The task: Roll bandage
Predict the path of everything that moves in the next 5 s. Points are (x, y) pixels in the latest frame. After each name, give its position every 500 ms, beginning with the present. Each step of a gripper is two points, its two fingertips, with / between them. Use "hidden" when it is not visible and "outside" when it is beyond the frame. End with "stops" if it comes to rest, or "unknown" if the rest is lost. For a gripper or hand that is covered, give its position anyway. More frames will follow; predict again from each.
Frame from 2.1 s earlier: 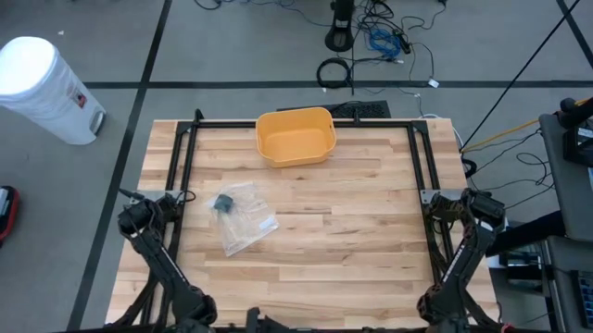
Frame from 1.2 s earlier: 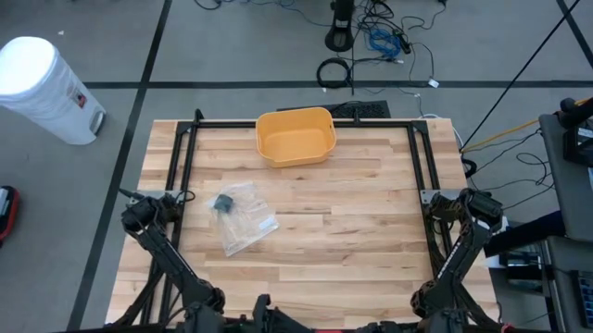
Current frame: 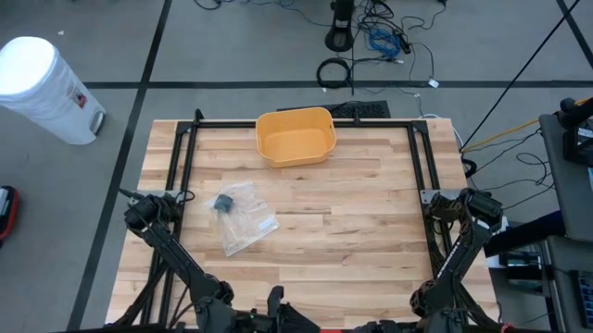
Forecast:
robot's left gripper: (319, 331)/outside outside outside outside outside outside outside outside (319, 331)/outside stops
robot's right gripper: outside outside outside outside outside (326, 331)/(327, 331) (326, 331)/(327, 331) (326, 331)/(327, 331) (326, 324)/(327, 324) stops

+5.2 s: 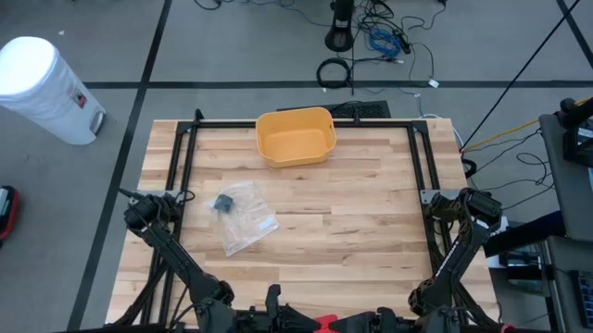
red cylindrical scanner: (326, 327) (324, 315) (352, 322) (377, 330) (387, 328) (393, 314) (386, 258) (380, 238) stops
robot's left gripper: (319, 331)/outside (301, 328)/outside (283, 273)/(290, 285) (331, 311)/(328, 326) (312, 268)/(313, 280) (348, 277)/(347, 290) (329, 249)/(329, 262) (267, 238)/(270, 249) (263, 238)/(267, 248) (259, 231)/(264, 243) (258, 229)/(262, 241)
robot's right gripper: (325, 321)/(326, 321) (325, 313)/(326, 313) (345, 317)/(346, 317) outside outside (400, 319)/(401, 317) (388, 248)/(389, 245) (381, 230)/(382, 227) stops

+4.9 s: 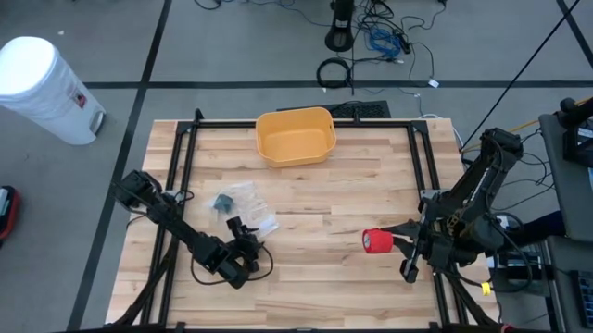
red cylindrical scanner: (377, 240) (377, 240) (377, 240) (377, 240) (377, 240) (376, 242) (365, 242) (344, 235) (326, 222) (319, 215) (320, 213)
clear plastic bag with dark item: (242, 217) (241, 215) (237, 209) (230, 201) (222, 192) (224, 189) (248, 201) (278, 217) (298, 223) (306, 220) (307, 213)
robot's left gripper: (258, 230)/(263, 243) (255, 225)/(260, 237) (249, 220)/(253, 229) (241, 213)/(245, 221) (230, 205)/(233, 212) (228, 200)/(228, 201) (255, 210)/(255, 210) (287, 206)/(287, 206) (308, 214)/(308, 214) (310, 210)/(310, 210) (304, 201)/(304, 201)
robot's right gripper: (380, 234)/(381, 231) (380, 234)/(381, 231) (380, 234)/(381, 231) (380, 234)/(381, 231) (380, 234)/(381, 231) (380, 234)/(381, 231) (369, 238)/(369, 235) (341, 231)/(341, 228) (324, 214)/(325, 211) (320, 213)/(321, 210) (323, 207)/(324, 205)

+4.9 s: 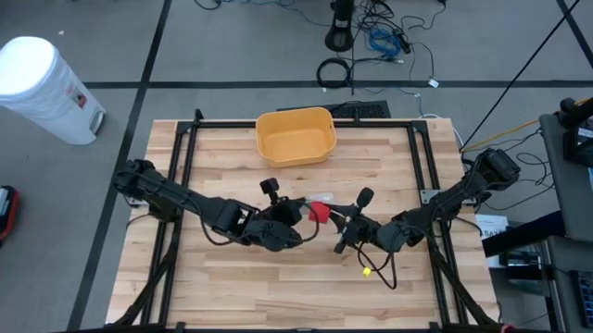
robot's left gripper: (305, 199)/(305, 199) (305, 203)/(305, 203) (310, 206)/(310, 206) (311, 210)/(311, 210) (311, 209)/(311, 209) (308, 204)/(308, 204) (311, 207)/(311, 207) (313, 208)/(313, 208) (307, 203)/(307, 203) (310, 205)/(310, 205) (312, 207)/(312, 207)
robot's right gripper: (323, 207)/(324, 205) (326, 210)/(327, 208) (328, 207)/(329, 205) (329, 198)/(330, 196) (329, 201)/(330, 199) (331, 207)/(332, 205) (328, 202)/(330, 200) (327, 196)/(328, 194) (327, 211)/(328, 209) (327, 209)/(328, 206) (325, 201)/(326, 199)

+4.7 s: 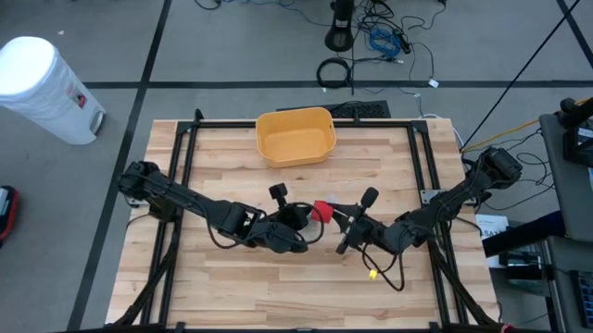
clear plastic bag with dark item: (305, 220) (303, 214) (295, 210) (274, 212) (262, 216) (266, 218) (281, 223) (290, 227) (290, 227) (291, 227) (295, 227)
robot's left gripper: (312, 207)/(312, 207) (312, 207)/(312, 207) (310, 204)/(310, 204) (280, 205)/(280, 205) (234, 220)/(234, 220) (228, 222)/(228, 222) (263, 246)/(263, 246) (263, 237)/(263, 238) (261, 233)/(256, 241) (266, 228)/(259, 234) (270, 231)/(264, 236)

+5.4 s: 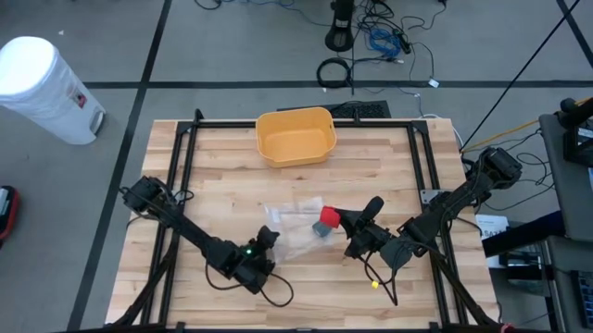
red cylindrical scanner: (330, 216) (330, 216) (330, 216) (329, 216) (331, 221) (338, 232) (342, 240) (337, 232) (332, 225) (331, 220) (330, 215)
clear plastic bag with dark item: (299, 228) (309, 228) (313, 226) (316, 224) (318, 221) (320, 218) (322, 216) (322, 221) stops
robot's left gripper: (278, 234)/(273, 240) (289, 234)/(286, 239) (292, 234)/(289, 238) (295, 232)/(291, 236) (298, 232)/(298, 232) (315, 221)/(315, 221) (310, 178)/(310, 178) (313, 210)/(313, 210) (314, 210)/(314, 210) (320, 217)/(320, 217) (318, 211)/(318, 211)
robot's right gripper: (334, 212)/(335, 210) (334, 212)/(335, 210) (334, 212)/(334, 210) (334, 212)/(334, 210) (334, 215)/(335, 214) (340, 233)/(341, 231) (347, 235)/(348, 232) (349, 228)/(350, 226) (335, 218)/(336, 216) (335, 208)/(337, 206) (335, 207)/(337, 205)

